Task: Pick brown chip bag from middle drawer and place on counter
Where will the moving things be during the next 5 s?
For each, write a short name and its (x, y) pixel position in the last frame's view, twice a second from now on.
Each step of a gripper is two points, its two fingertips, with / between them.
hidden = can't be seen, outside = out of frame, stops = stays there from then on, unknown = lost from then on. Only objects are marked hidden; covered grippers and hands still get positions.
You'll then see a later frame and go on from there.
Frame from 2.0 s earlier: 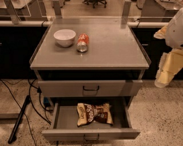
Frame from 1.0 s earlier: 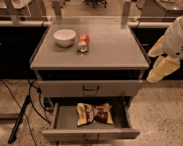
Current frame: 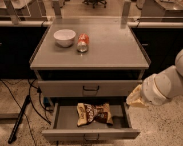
robot gripper: (129, 104)/(127, 100) (128, 106)/(126, 102) (126, 108)/(124, 105) (116, 119)/(116, 115) (113, 120)/(112, 116) (112, 118)/(111, 114) (109, 116)/(108, 112) (105, 113)/(105, 109) (104, 112)/(104, 107) (104, 113)/(105, 106) (100, 119)/(107, 100)

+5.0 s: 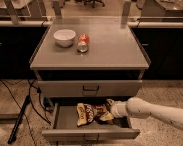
robot gripper: (100, 119)/(107, 100) (98, 119)/(104, 100) (97, 119)/(103, 101) (98, 121)/(104, 103) (97, 121)/(103, 105) (96, 120)/(101, 107) (96, 118)/(99, 110) (99, 117)/(101, 110) (101, 116)/(103, 110) (103, 115)/(105, 110) (105, 113)/(106, 108)

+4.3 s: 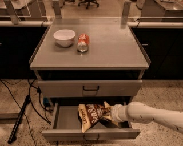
brown chip bag: (96, 115) (96, 114) (96, 112) (96, 110) (97, 102) (98, 91) (99, 79) (99, 67) (99, 54) (99, 47) (99, 39)
robot gripper: (103, 116)/(105, 111) (104, 114)/(106, 109) (106, 112)/(107, 107) (107, 110)/(108, 105) (108, 103)/(110, 98) (110, 93)/(111, 87) (111, 81)/(112, 74) (110, 69)/(112, 62) (110, 56)/(111, 50) (108, 48)/(110, 42) (107, 40)/(109, 34)

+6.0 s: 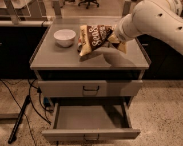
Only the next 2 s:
brown chip bag: (101, 38) (101, 42) (102, 45) stops
red soda can: (83, 43) (82, 43) (80, 43) stops
robot gripper: (108, 40)/(110, 34) (108, 43)/(110, 38) (108, 48)/(110, 42) (108, 49)/(110, 43) (107, 50)/(110, 44)

